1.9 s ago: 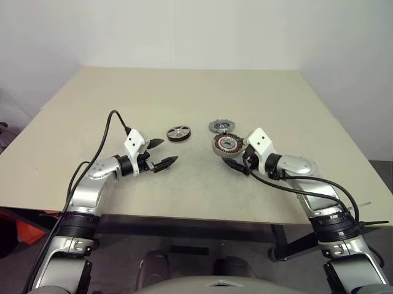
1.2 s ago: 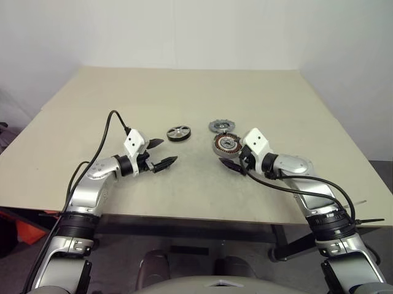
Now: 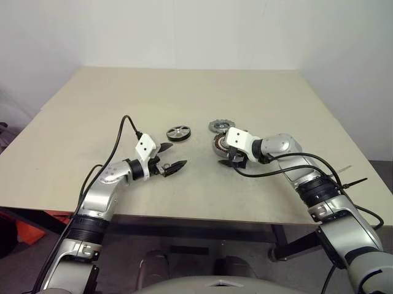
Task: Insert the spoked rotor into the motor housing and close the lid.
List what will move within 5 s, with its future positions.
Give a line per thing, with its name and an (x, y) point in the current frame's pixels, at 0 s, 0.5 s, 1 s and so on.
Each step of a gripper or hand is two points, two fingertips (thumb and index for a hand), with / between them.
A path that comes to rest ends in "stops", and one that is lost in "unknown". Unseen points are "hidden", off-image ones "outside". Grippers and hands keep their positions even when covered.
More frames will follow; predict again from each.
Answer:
motor housing with copper coils: (227, 146) (227, 146) (227, 146) (227, 146) (227, 146) (226, 146) (218, 150) (204, 156) stops
gray toothed lid: (222, 126) (221, 126) (221, 127) (221, 127) (221, 127) (220, 128) (212, 131) (195, 135) stops
left gripper: (187, 161)/(173, 144) (188, 162)/(174, 146) (189, 164)/(175, 147) (190, 165)/(175, 148) (189, 165)/(174, 148) (189, 164)/(173, 148) (185, 163)/(169, 147) (175, 159)/(158, 144) (173, 160)/(157, 145) (161, 178)/(148, 159) (171, 175)/(158, 157)
right gripper: (218, 161)/(226, 144) (220, 160)/(227, 144) (222, 160)/(229, 143) (224, 158)/(229, 144) (223, 163)/(228, 146) (223, 156)/(226, 147) (214, 160)/(219, 150) (201, 165)/(206, 153) (203, 167)/(212, 147) (201, 164)/(212, 143) (200, 154)/(213, 135)

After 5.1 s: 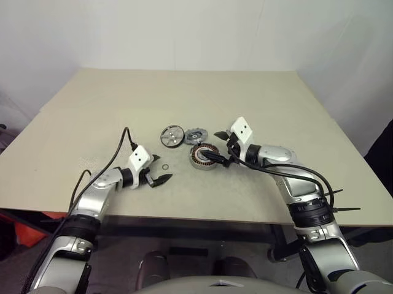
small metal washer: (165, 167) (163, 167) (161, 168) (165, 165) (178, 157) (192, 149) (203, 153) (210, 156) stops
left gripper: (173, 175)/(160, 157) (172, 173)/(160, 158) (168, 173)/(157, 160) (170, 169)/(163, 161) (180, 160)/(176, 154) (190, 151)/(188, 146) (202, 155)/(200, 150) (209, 157)/(207, 152) (210, 157)/(209, 152) (214, 158)/(209, 150) (209, 160)/(203, 149)
right gripper: (200, 152)/(214, 134) (202, 149)/(215, 132) (202, 146)/(217, 130) (206, 147)/(222, 131) (217, 153)/(232, 138) (228, 160)/(243, 145) (234, 164)/(250, 150) (237, 165)/(255, 151) (236, 164)/(253, 150) (235, 164)/(253, 150) (229, 161)/(244, 150)

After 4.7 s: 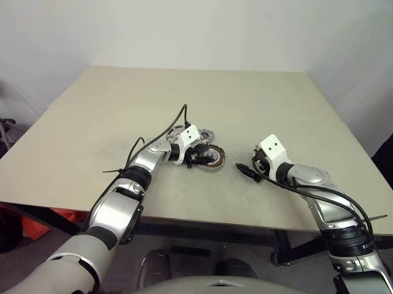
left gripper: (215, 159)/(209, 148) (205, 160)/(199, 149) (195, 161)/(189, 151) (186, 162)/(181, 153) (185, 162)/(179, 153) (184, 163)/(177, 154) (183, 163)/(176, 154) (180, 162)/(173, 153) (176, 156)/(171, 149) (173, 149)/(170, 143) (169, 142)/(168, 137)
right gripper: (235, 164)/(253, 150) (225, 159)/(237, 150) (215, 155)/(221, 150) (205, 156)/(208, 153) (204, 154)/(207, 152) (204, 153)/(206, 151) (203, 150)/(204, 148) (202, 146)/(204, 144) (204, 141)/(207, 139) (207, 137)/(210, 135) (210, 132)/(212, 130)

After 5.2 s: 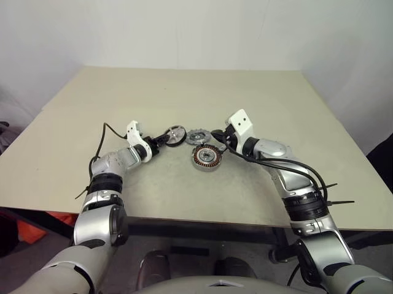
spoked rotor: (175, 136) (177, 134) (176, 130) (190, 136) (204, 142) (208, 154) (210, 152) (211, 153) (211, 154) stops
left gripper: (170, 140)/(169, 135) (175, 137)/(174, 131) (173, 134)/(172, 129) (185, 140)/(184, 134) (196, 146)/(196, 140) (200, 157)/(201, 151) (203, 154)/(204, 148) (204, 155)/(205, 149) (202, 153)/(204, 147) (194, 148)/(196, 143) (189, 151)/(191, 148)
right gripper: (211, 133)/(213, 130) (211, 133)/(213, 130) (213, 131)/(216, 129) (227, 138)/(229, 136) (240, 146)/(242, 143) (236, 152)/(237, 150) (234, 157)/(235, 155) (233, 159)/(234, 157) (232, 159)/(234, 156) (229, 158)/(231, 155) (219, 152)/(221, 150)

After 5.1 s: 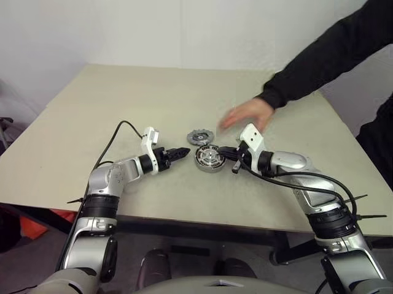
motor housing with copper coils: (210, 159) (214, 157) (278, 173) (281, 173) (281, 173) (280, 173) (279, 173) (281, 173) (265, 168) (270, 170) (268, 169)
gray toothed lid: (200, 137) (206, 137) (270, 148) (270, 148) (268, 148) (268, 148) (268, 148) (278, 149) (281, 147) (287, 157) (287, 156)
spoked rotor: (210, 156) (214, 155) (279, 170) (282, 170) (282, 170) (281, 170) (281, 170) (282, 171) (265, 166) (271, 167) (269, 167)
left gripper: (189, 153)/(190, 149) (189, 153)/(190, 149) (189, 153)/(190, 149) (194, 159)/(189, 156) (202, 168)/(195, 157) (203, 170)/(196, 159) (202, 170)/(195, 159) (201, 167)/(194, 157) (200, 165)/(192, 155) (189, 162)/(181, 154) (192, 163)/(184, 154)
right gripper: (217, 151)/(219, 148) (217, 151)/(219, 148) (217, 151)/(219, 148) (224, 157)/(227, 153) (265, 172)/(269, 162) (282, 183)/(286, 169) (284, 190)/(291, 175) (280, 187)/(286, 176) (249, 149)/(254, 146) (247, 172)/(250, 165) (256, 186)/(263, 170)
human hand: (259, 133)/(221, 129) (230, 154)/(196, 156) (295, 173)/(263, 168) (389, 168)/(376, 170) outside (390, 132)/(385, 136) (392, 136)/(388, 139) (392, 139)/(389, 142) (389, 137)/(384, 140) outside outside

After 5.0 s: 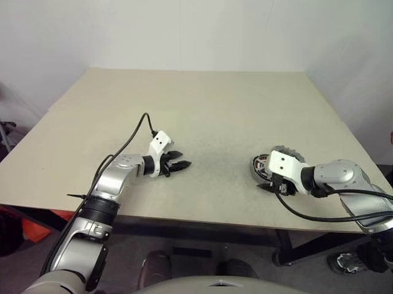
motor housing with copper coils: (268, 169) (264, 166) (262, 164) (244, 144) (214, 150) (200, 151) (197, 151) (196, 154) stops
gray toothed lid: (287, 156) (280, 151) (269, 146) (259, 130) (232, 139) (224, 144) stops
spoked rotor: (269, 167) (265, 164) (263, 162) (246, 140) (215, 146) (201, 147) (197, 148) (196, 152) stops
left gripper: (192, 163)/(184, 154) (192, 163)/(184, 154) (191, 163)/(183, 154) (184, 159)/(175, 150) (159, 146)/(149, 140) (154, 147)/(144, 140) (159, 147)/(150, 141) (177, 151)/(168, 143) (191, 156)/(183, 147) stops
right gripper: (256, 186)/(263, 170) (259, 180)/(265, 170) (258, 176)/(263, 168) (235, 149)/(242, 141) (202, 149)/(209, 142) (188, 147)/(194, 141) (185, 137)/(189, 134) (193, 123)/(195, 120) (230, 138)/(233, 140) (225, 145)/(232, 155) (223, 135)/(233, 151)

